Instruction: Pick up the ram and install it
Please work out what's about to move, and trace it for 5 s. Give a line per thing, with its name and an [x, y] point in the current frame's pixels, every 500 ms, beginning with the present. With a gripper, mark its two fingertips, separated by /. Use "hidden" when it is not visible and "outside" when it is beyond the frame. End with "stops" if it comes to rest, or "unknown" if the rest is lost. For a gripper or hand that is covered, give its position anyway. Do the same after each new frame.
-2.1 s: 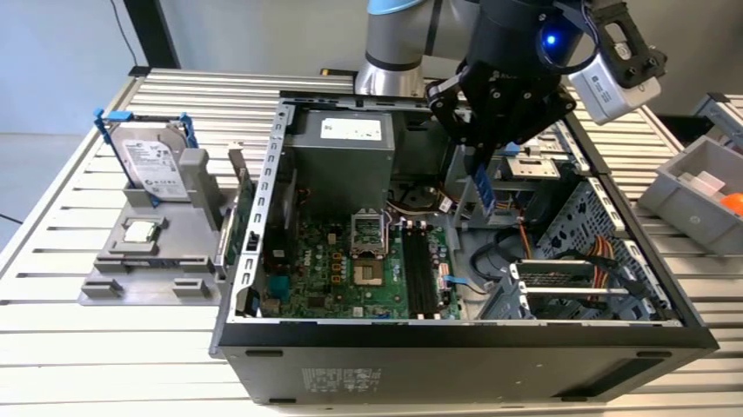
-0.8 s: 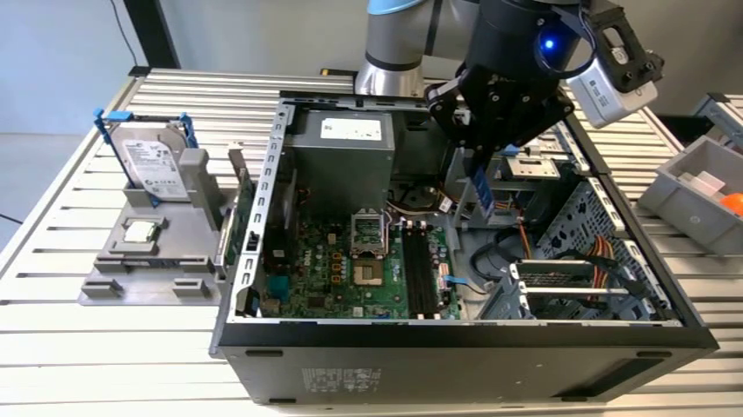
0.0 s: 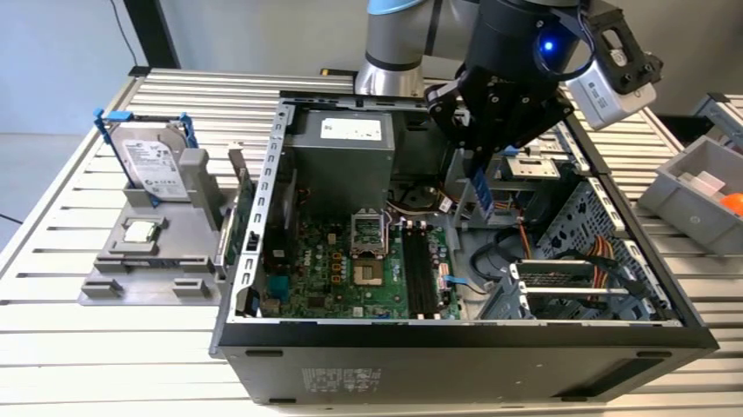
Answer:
blue RAM stick: [477, 176] [476, 178] [476, 179] [475, 181] [475, 182] [474, 183] [474, 185] stops

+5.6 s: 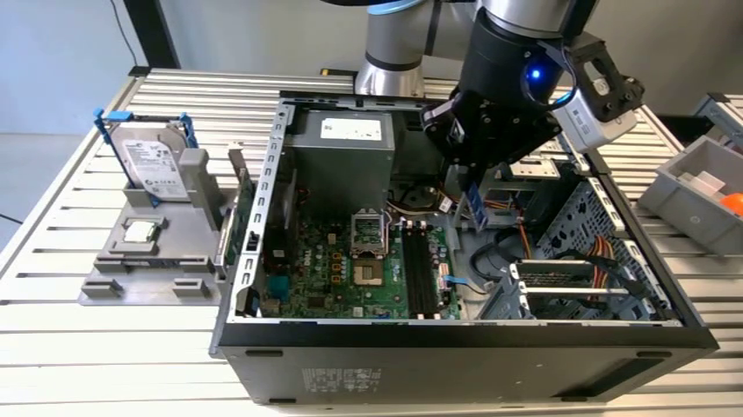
blue RAM stick: [471, 191] [471, 193] [470, 194] [469, 196] [468, 198] [468, 200] [468, 200] [468, 200] [467, 202] [463, 207] [460, 213]
gripper: [467, 185]/[467, 185] [467, 185]/[467, 185] [467, 186]/[467, 186] [465, 188]/[465, 188] [464, 192]/[464, 192] [463, 195]/[463, 195] [463, 195]/[463, 195] [463, 195]/[463, 195] [463, 196]/[463, 196] [460, 201]/[460, 201] [458, 206]/[458, 206]

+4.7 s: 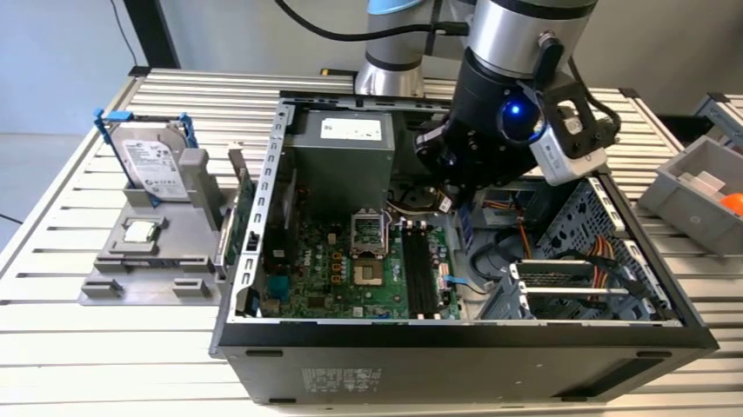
blue RAM stick: [462, 210] [459, 215] [457, 219] [456, 222] [455, 225] [454, 228] [452, 231] [451, 234] [449, 239] [448, 243] [446, 247]
gripper: [459, 203]/[459, 203] [457, 208]/[457, 208] [455, 212]/[455, 212] [454, 212]/[454, 212] [453, 215]/[453, 215] [451, 219]/[451, 219] [450, 223]/[450, 223] [448, 227]/[448, 227] [447, 230]/[447, 230] [446, 234]/[446, 234] [445, 238]/[445, 238]

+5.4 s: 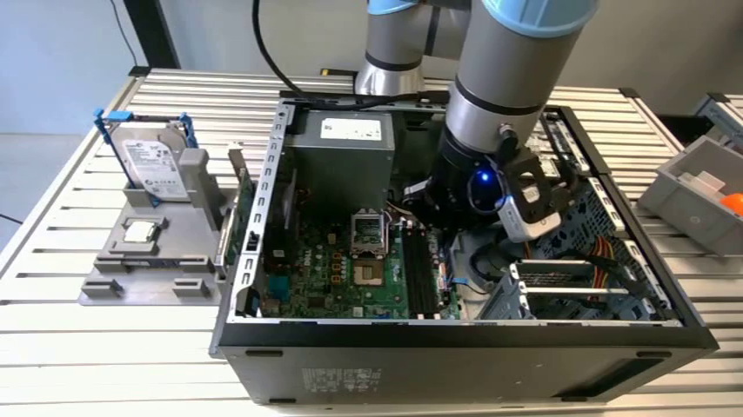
blue RAM stick: [445, 250] [444, 252] [442, 256] [441, 259] [439, 261] [438, 263] [437, 265] [436, 268] stops
gripper: [444, 241]/[444, 241] [443, 244]/[443, 244] [442, 248]/[442, 248] [441, 251]/[441, 251] [439, 253]/[439, 253] [437, 254]/[437, 254] [436, 256]/[436, 256] [435, 258]/[435, 258] stops

